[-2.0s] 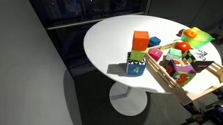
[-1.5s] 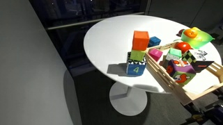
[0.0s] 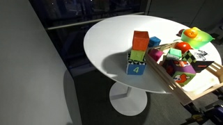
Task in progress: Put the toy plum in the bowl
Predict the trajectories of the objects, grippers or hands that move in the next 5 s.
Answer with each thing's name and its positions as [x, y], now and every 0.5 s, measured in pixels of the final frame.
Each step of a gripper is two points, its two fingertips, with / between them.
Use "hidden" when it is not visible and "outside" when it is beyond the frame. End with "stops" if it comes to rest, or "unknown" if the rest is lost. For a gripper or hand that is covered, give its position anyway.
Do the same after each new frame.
black robot gripper: outside outside outside outside outside outside [206, 1]/[221, 0] [201, 9]/[216, 7] [195, 16]/[209, 15] [189, 21]/[202, 21] [184, 25]/[197, 25]

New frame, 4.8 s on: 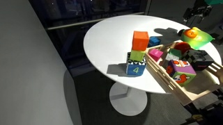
dark red toy plum: [182, 33] [182, 33] [182, 33] [184, 33] [186, 32] [190, 25] [198, 22] [203, 25] [204, 28] [200, 30] [197, 31]
black robot gripper: [185, 24]/[199, 23] [182, 28]/[194, 28] [180, 33]/[191, 32] [180, 35]/[190, 34] [181, 34]/[189, 34] [186, 27]/[194, 27] [193, 24]/[201, 24] [197, 28]/[206, 28] [200, 30]/[209, 30] outside outside

